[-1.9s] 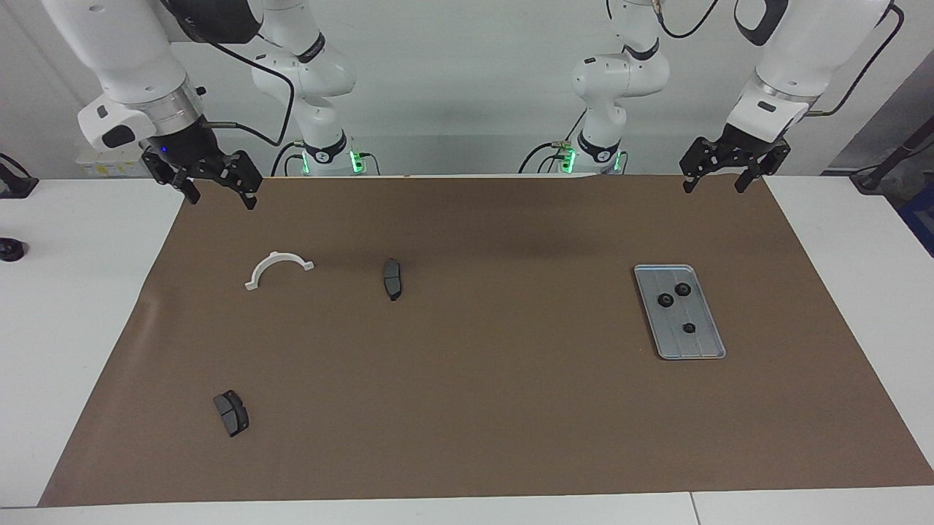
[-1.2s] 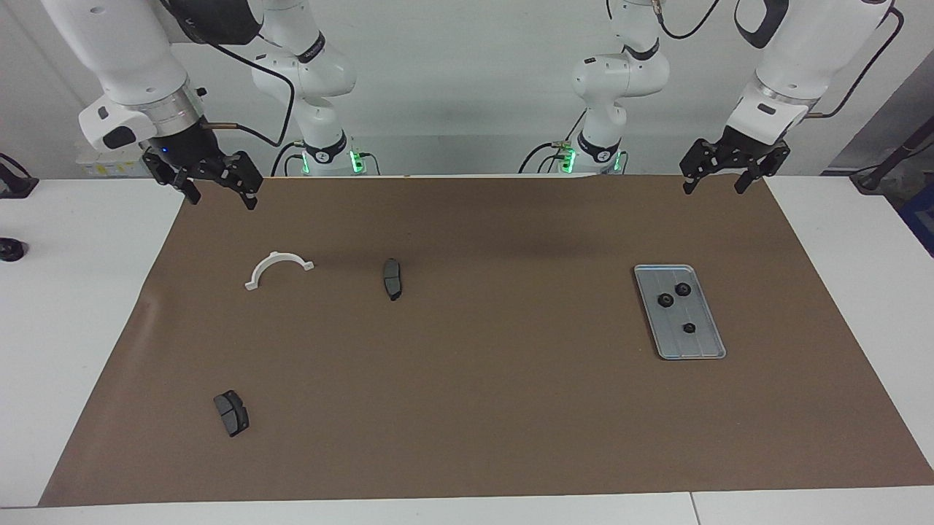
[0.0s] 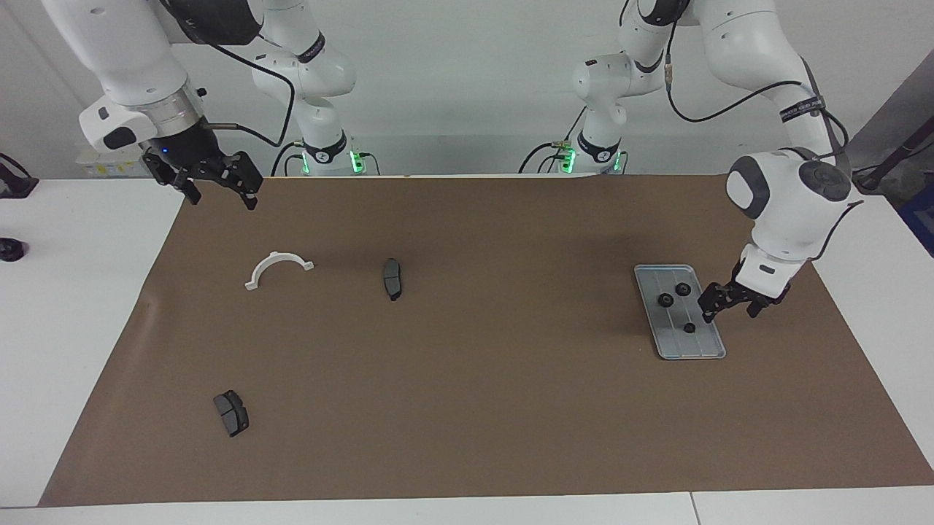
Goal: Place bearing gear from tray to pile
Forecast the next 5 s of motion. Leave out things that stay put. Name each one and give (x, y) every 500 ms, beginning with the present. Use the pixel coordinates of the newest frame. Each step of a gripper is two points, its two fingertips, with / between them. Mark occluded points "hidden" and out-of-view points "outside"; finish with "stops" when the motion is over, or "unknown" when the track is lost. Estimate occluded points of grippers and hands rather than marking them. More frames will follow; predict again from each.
small black bearing gear: (689, 327) (689, 327) (689, 327) (689, 327) (688, 326) (691, 321) (630, 312) (520, 319) (478, 328) stops
robot's left gripper: (711, 319)/(753, 313) (679, 332)/(711, 325) (682, 337)/(705, 331) (679, 334)/(700, 329) (682, 333)/(691, 331) (693, 327)/(702, 324) (601, 315)/(610, 311) (489, 328)/(497, 325) (472, 333)/(486, 327) (546, 329)/(572, 306) (658, 325)/(678, 298)
robot's right gripper: (198, 200)/(250, 205) (198, 201)/(251, 206) (199, 201)/(251, 206) (199, 201)/(251, 206) (199, 201)/(251, 206) (199, 201)/(251, 206) (201, 201)/(253, 206) (212, 201)/(265, 205) (222, 203)/(275, 205) (232, 215)/(284, 217) (306, 254)/(356, 256)

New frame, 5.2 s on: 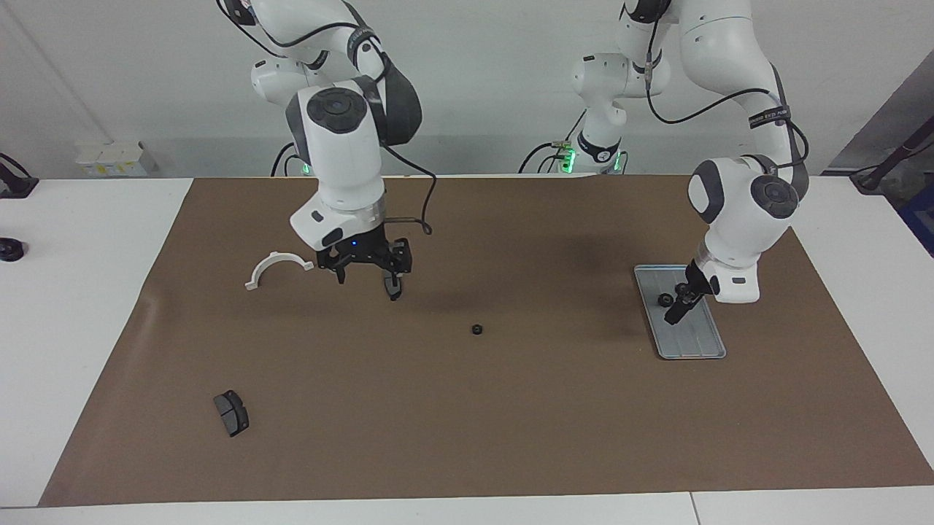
small black bearing gear: (476, 330) (476, 330) (476, 330) (476, 330) (476, 330) (476, 330) (472, 331) (437, 341) (337, 369) (269, 374) (266, 371)
large black bearing gear: (665, 300) (665, 300) (665, 300) (665, 300) (672, 298) (669, 287) (633, 272) (590, 277) (515, 299) (455, 321) (464, 332)
robot's left gripper: (675, 321)/(695, 296) (665, 310)/(679, 293) (663, 310)/(676, 295) (661, 309)/(673, 295) (666, 307)/(673, 299) (678, 288)/(687, 280) (628, 276)/(640, 268) (596, 281)/(608, 274) (511, 304)/(523, 299) (454, 329)/(466, 325) (455, 332)/(477, 320)
robot's right gripper: (345, 281)/(394, 284) (427, 310)/(472, 313) (460, 331)/(502, 332) (456, 332)/(491, 333) (465, 330)/(486, 331) (470, 329)/(482, 329) (471, 329)/(481, 329) (439, 342)/(450, 343) (337, 368)/(348, 369) (260, 371)/(271, 373) (242, 361)/(276, 368)

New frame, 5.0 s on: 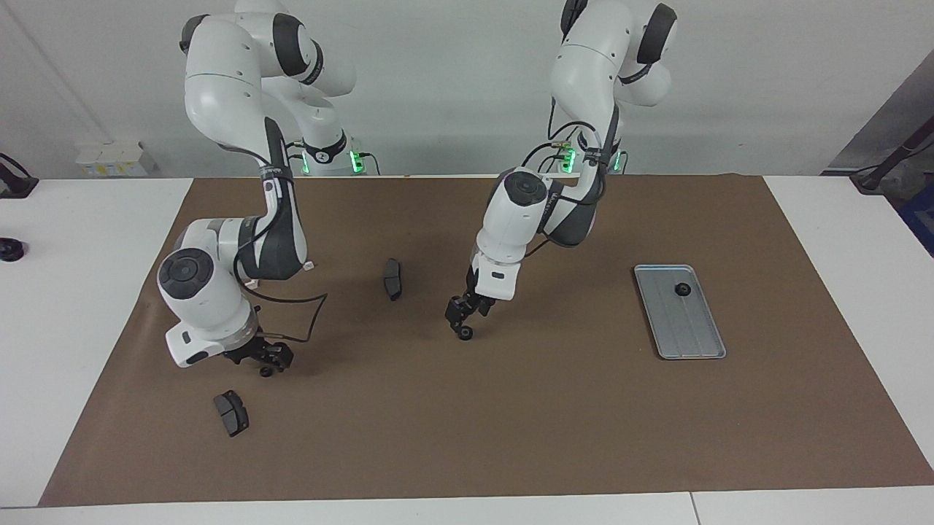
large black bearing gear: (464, 332) (464, 332) (464, 332) (464, 332) (464, 332) (447, 338) (371, 368) (312, 389) (290, 392) stops
large black bearing gear: (683, 289) (683, 289) (683, 289) (683, 289) (683, 289) (685, 288) (698, 285) (686, 279) (605, 280) (490, 307) (473, 336)
robot's left gripper: (456, 331)/(478, 319) (559, 327)/(580, 298) (663, 319)/(681, 289) (693, 315)/(710, 290) (683, 308)/(696, 282) (679, 304)/(688, 284) (690, 299)/(695, 290) (693, 280)/(702, 271) (564, 288)/(575, 282) (474, 319)/(485, 313) (468, 342)/(484, 333)
robot's right gripper: (241, 361)/(276, 368) (311, 362)/(355, 366) (414, 343)/(455, 343) (439, 340)/(474, 339) (450, 335)/(473, 334) (452, 336)/(467, 335) (379, 371)/(395, 371) (295, 390)/(311, 390) (284, 391)/(308, 390) (319, 382)/(358, 380) (342, 372)/(380, 371)

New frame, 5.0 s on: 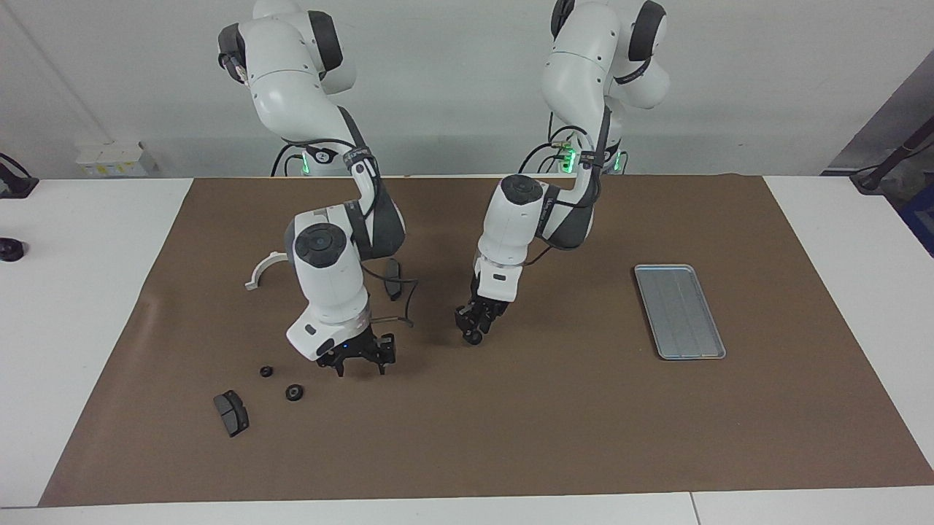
large black bearing gear: (473, 337) (477, 338) (477, 338) (477, 338) (477, 338) (475, 338) (452, 342) (379, 353) (304, 348) (311, 341) (311, 341)
robot's left gripper: (468, 342)/(485, 332) (511, 326)/(543, 307) (610, 292)/(650, 283) (703, 270)/(746, 269) (733, 235)/(781, 239) (693, 212)/(745, 216) (692, 211)/(743, 213) (705, 211)/(755, 211) (702, 211)/(752, 211) (721, 200)/(765, 197) (724, 198)/(767, 194)
robot's right gripper: (342, 372)/(380, 371) (352, 370)/(390, 368) (433, 343)/(469, 339) (457, 346)/(490, 341) (463, 341)/(491, 337) (470, 340)/(485, 338) (457, 342)/(472, 341) (362, 356)/(378, 355) (295, 349)/(312, 349) (289, 336)/(318, 337) (254, 309)/(303, 311)

